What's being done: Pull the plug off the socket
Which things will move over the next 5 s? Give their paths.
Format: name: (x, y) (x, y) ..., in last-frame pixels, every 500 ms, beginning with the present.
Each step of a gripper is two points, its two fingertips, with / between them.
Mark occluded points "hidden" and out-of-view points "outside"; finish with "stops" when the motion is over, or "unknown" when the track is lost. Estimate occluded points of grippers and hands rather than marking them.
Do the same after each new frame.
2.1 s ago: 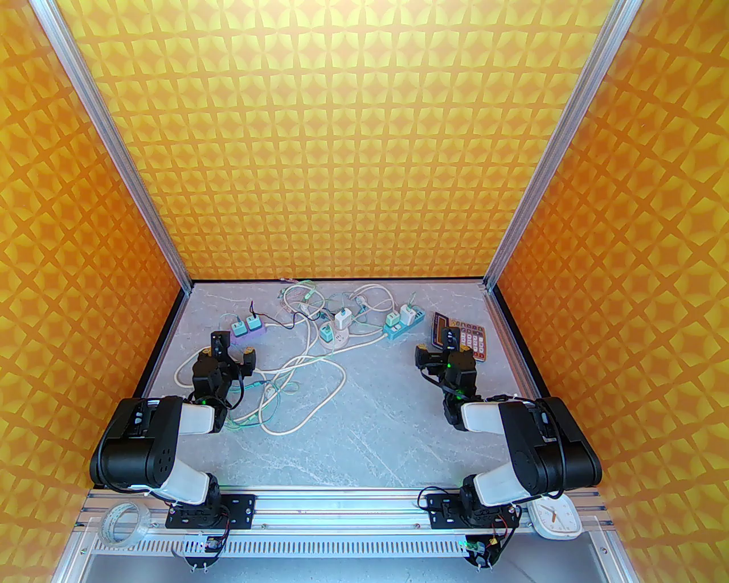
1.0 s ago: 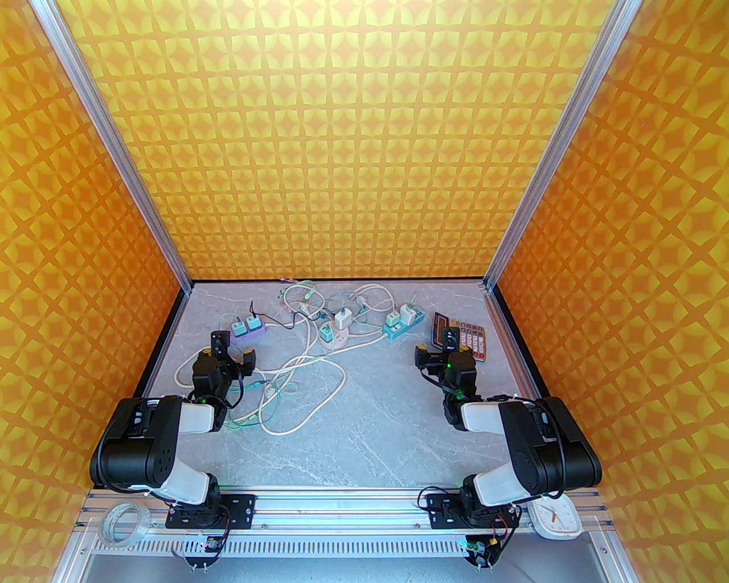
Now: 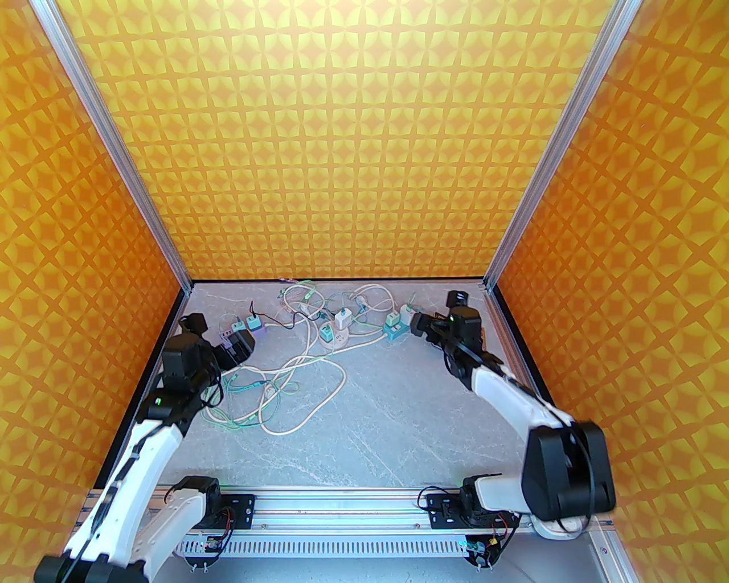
teal power strip: (403, 323) (403, 323) (403, 324) (396, 328) (388, 337) (379, 366) (378, 386) (379, 387) (382, 387) stops
light green charger plug: (393, 319) (393, 319) (392, 320) (384, 323) (375, 331) (363, 356) (361, 376) (362, 379) (363, 379) (366, 379) (369, 384)
white charger plug: (408, 314) (408, 314) hidden hidden hidden hidden hidden (380, 376) stops
left gripper: (239, 334)/(249, 342) (243, 347)/(253, 356) (249, 350)/(259, 360) (252, 349)/(263, 359) (254, 348)/(264, 358) (256, 351)/(265, 361) (296, 368)/(300, 381) (334, 379)/(334, 394) (360, 384)/(354, 396) (368, 380)/(363, 394) (374, 382)/(370, 396)
right gripper: (412, 329)/(417, 315) (407, 323)/(408, 309) (405, 320)/(403, 307) (398, 325)/(396, 313) (390, 336)/(387, 323) (380, 364)/(377, 351) (378, 386)/(375, 371) (379, 389)/(376, 375) (383, 391)/(379, 376) (386, 392)/(382, 377) (388, 394)/(384, 378)

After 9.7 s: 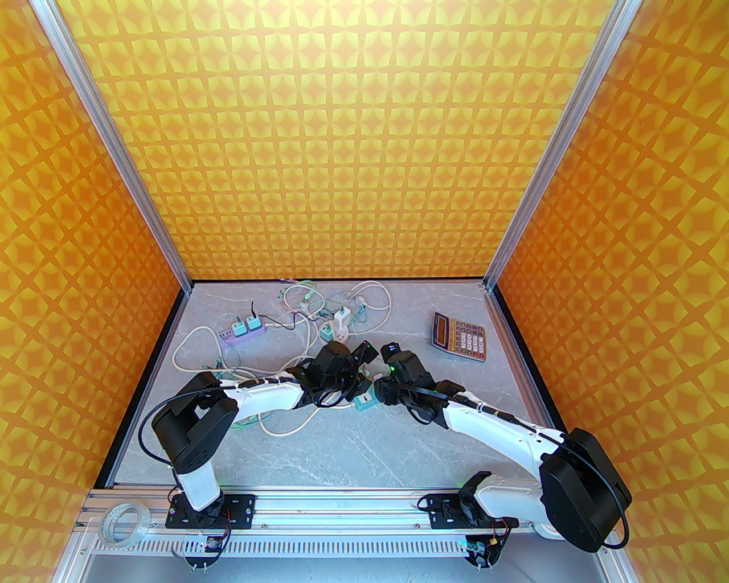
light green charger plug: (362, 375) (333, 364) (329, 368) (326, 371) (323, 373) hidden hidden hidden hidden hidden hidden
left gripper: (363, 371)/(367, 384) (336, 359)/(335, 371) (334, 359)/(334, 374) (333, 359)/(332, 376) (334, 362)/(334, 380) (346, 371)/(348, 388) (358, 381)/(362, 396) (361, 384)/(365, 397) stops

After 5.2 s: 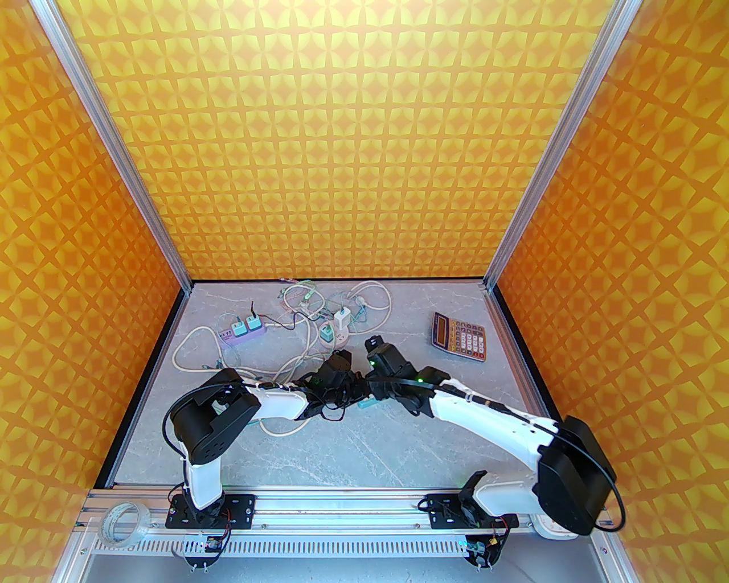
left gripper: (364, 385)/(368, 397) (360, 381)/(363, 397) (345, 364)/(347, 382) (298, 366)/(303, 384) (292, 370)/(296, 388) (289, 369)/(292, 388) (285, 364)/(288, 382) (293, 350)/(294, 368) (305, 343)/(303, 360) (314, 339)/(311, 356) (324, 336)/(319, 351)
right gripper: (377, 389)/(372, 375) (392, 376)/(387, 361) (398, 360)/(396, 347) (398, 352)/(398, 339) (394, 350)/(394, 338) (393, 351)/(395, 336) (391, 358)/(393, 341) (377, 369)/(378, 351) (368, 375)/(368, 357) (366, 372)/(366, 354) (363, 370)/(363, 352)

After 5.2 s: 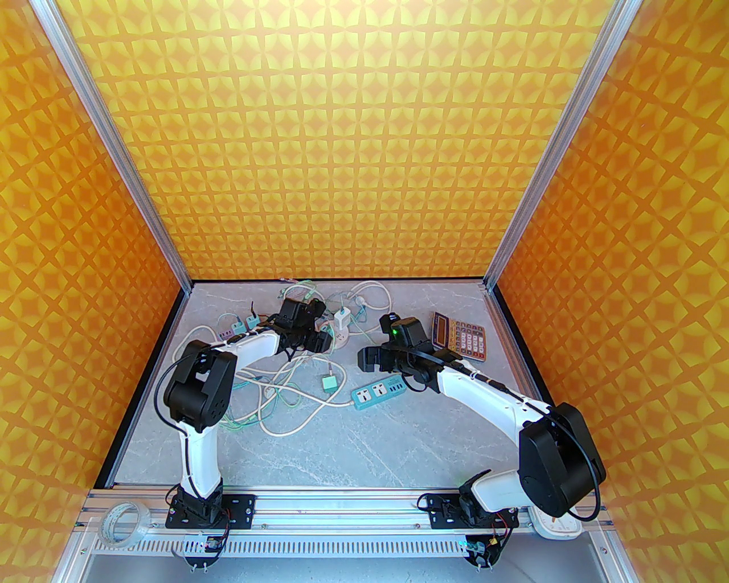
right gripper: (362, 369)/(362, 351) (362, 369)/(362, 351) (362, 369)/(362, 351) (358, 364)/(359, 347) (352, 352)/(353, 336) (349, 348)/(350, 333) (347, 345)/(347, 331) (344, 342)/(344, 328) stops

